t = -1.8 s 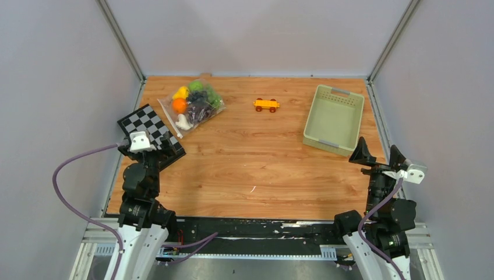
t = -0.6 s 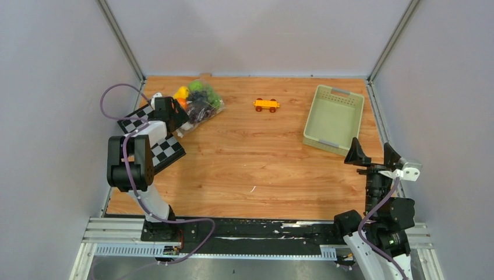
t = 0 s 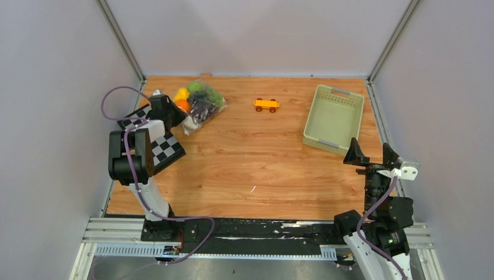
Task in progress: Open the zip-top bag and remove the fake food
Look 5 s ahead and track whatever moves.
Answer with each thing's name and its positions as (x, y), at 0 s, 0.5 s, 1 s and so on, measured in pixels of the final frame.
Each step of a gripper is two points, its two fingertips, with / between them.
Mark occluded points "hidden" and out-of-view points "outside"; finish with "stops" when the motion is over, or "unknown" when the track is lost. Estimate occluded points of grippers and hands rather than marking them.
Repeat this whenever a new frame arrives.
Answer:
clear zip-top bag: (196, 106) (202, 112) (202, 115) (201, 118) (201, 118) (201, 118) (212, 127) (221, 143) stops
white fake garlic: (188, 122) (207, 124) (209, 129) (210, 132) (210, 132) (211, 132) (224, 140) (233, 159) stops
fake orange: (182, 106) (194, 116) (194, 121) (194, 125) (194, 125) (195, 125) (207, 135) (214, 152) stops
yellow fake pear: (181, 94) (184, 107) (184, 113) (184, 117) (184, 117) (184, 118) (194, 128) (203, 143) stops
green fake lime: (194, 87) (188, 100) (187, 102) (186, 103) (186, 103) (186, 104) (193, 116) (204, 128) stops
dark purple fake grapes: (202, 109) (211, 112) (212, 114) (213, 115) (213, 115) (214, 115) (223, 125) (232, 140) stops
green fake grapes: (214, 97) (212, 98) (211, 99) (210, 99) (210, 99) (210, 99) (217, 110) (228, 123) stops
robot's left gripper: (184, 117)/(186, 115) (203, 122)/(203, 122) (209, 145)/(216, 141) (199, 144)/(207, 135) (198, 141)/(204, 133) (205, 134)/(205, 134) (219, 143)/(219, 143) (226, 164)/(226, 164) (227, 165)/(227, 165) (226, 168)/(229, 165) (230, 172)/(235, 167)
robot's right gripper: (352, 138)/(382, 142) (341, 134)/(370, 135) (301, 139)/(323, 140) (289, 148)/(307, 148) (285, 151)/(302, 149) (281, 151)/(297, 148) (264, 151)/(277, 152) (255, 164)/(264, 169) (247, 169)/(250, 172) (246, 167)/(246, 167) (241, 160)/(241, 161)

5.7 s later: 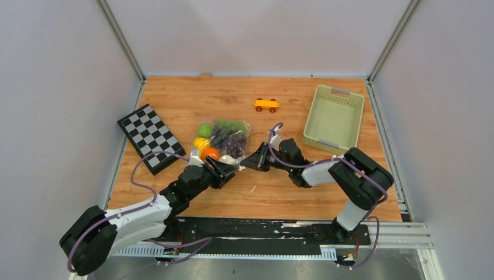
clear zip-top bag: (222, 142) (222, 142) (222, 142) (225, 143) (231, 144) (244, 144) (249, 144) stops
white fake garlic: (228, 161) (228, 161) (228, 161) (230, 161) (239, 159) (254, 156) (259, 157) (262, 159) (262, 159) hidden hidden
fake orange: (210, 155) (210, 155) (211, 155) (213, 156) (221, 158) (236, 156) (241, 156) (243, 159) (243, 159) hidden hidden
yellow fake pear: (201, 144) (201, 144) (201, 144) (204, 146) (212, 150) (225, 149) (230, 148) (232, 152) hidden (232, 152) (232, 152)
green fake lime: (205, 131) (205, 131) (205, 131) (207, 132) (213, 135) (226, 135) (231, 134) stops
dark purple fake grapes: (232, 143) (232, 143) (232, 143) (235, 143) (242, 144) (255, 142) (260, 142) stops
green fake grapes: (231, 126) (231, 126) (231, 126) (233, 126) (238, 128) (249, 127) (255, 127) stops
robot's left gripper: (234, 173)/(238, 166) (240, 172)/(241, 167) (240, 166)/(240, 166) (237, 167)/(237, 167) (227, 166)/(227, 166) (219, 166)/(219, 166) (208, 171)/(210, 166) (204, 154)/(224, 152) (227, 152)/(244, 165) (238, 153)/(252, 170) (237, 153)/(250, 171)
robot's right gripper: (240, 163)/(241, 163) (240, 164)/(240, 164) (240, 164)/(241, 164) (243, 164)/(243, 164) (255, 161)/(255, 161) (275, 154)/(276, 154) (279, 156)/(280, 156) (278, 154)/(278, 154) (279, 157)/(279, 157) stops

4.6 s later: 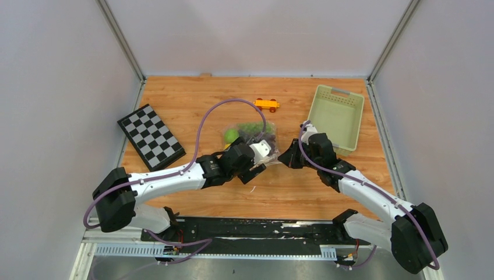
green fake grapes: (255, 128) (255, 128) (255, 128) (255, 128) (255, 128) hidden hidden hidden hidden (243, 126) (244, 127)
robot's left gripper: (238, 152)/(251, 170) (236, 153)/(249, 171) (235, 152)/(248, 169) (240, 151)/(253, 167) (246, 156)/(254, 167) (242, 157)/(249, 165) (241, 160)/(241, 160) (247, 137)/(247, 137) (249, 142)/(249, 142) (253, 152)/(253, 152) (255, 152)/(255, 152)
robot's right gripper: (278, 158)/(279, 158) (278, 158)/(279, 158) (278, 158)/(279, 158) (278, 159)/(278, 159) (278, 159)/(278, 159) (279, 159)/(279, 159) (279, 155)/(279, 155) (272, 126)/(273, 126) (281, 134)/(292, 133) (267, 162)/(274, 161) (264, 162)/(274, 164)

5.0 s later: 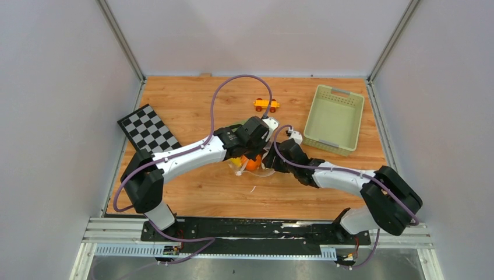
white fake garlic: (267, 159) hidden hidden hidden hidden hidden (268, 158) (291, 135) (320, 116) (323, 107) (321, 106)
robot's right gripper: (263, 161)/(274, 163) (258, 150)/(270, 153) (264, 150)/(268, 150) (262, 150)/(270, 150) (264, 152)/(267, 152) (266, 153)/(267, 153) (268, 168)/(269, 168) (296, 144)/(297, 143) (321, 120)/(322, 120) (325, 110)/(325, 111) (314, 108)/(324, 111)

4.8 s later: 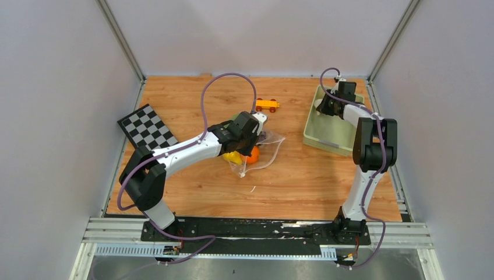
fake orange: (251, 155) (251, 155) (251, 155) (251, 155) (251, 154) (251, 153) (254, 152) (258, 154) (271, 154) hidden hidden
robot's right gripper: (318, 109)/(320, 110) (316, 107)/(330, 110) (297, 116)/(314, 120) (265, 160)/(282, 158) (254, 162)/(269, 152) (247, 160)/(259, 148) (243, 154)/(253, 144) (250, 160)/(260, 150) (260, 159)/(272, 150) (293, 135)/(310, 132) (324, 109)/(340, 114)

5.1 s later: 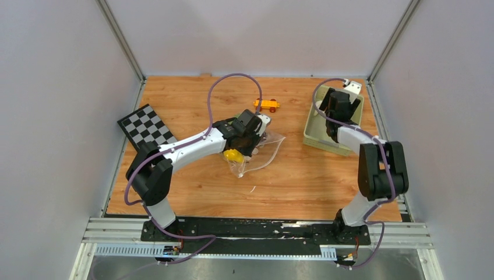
robot's right gripper: (329, 102)/(345, 109) (330, 99)/(345, 107) (329, 89)/(349, 99) (292, 126)/(310, 129) (263, 153)/(274, 154) (252, 144)/(259, 146) (256, 139)/(264, 143) (255, 136)/(264, 141) (253, 132)/(261, 137) (254, 133)/(260, 136) (253, 133)/(253, 133)

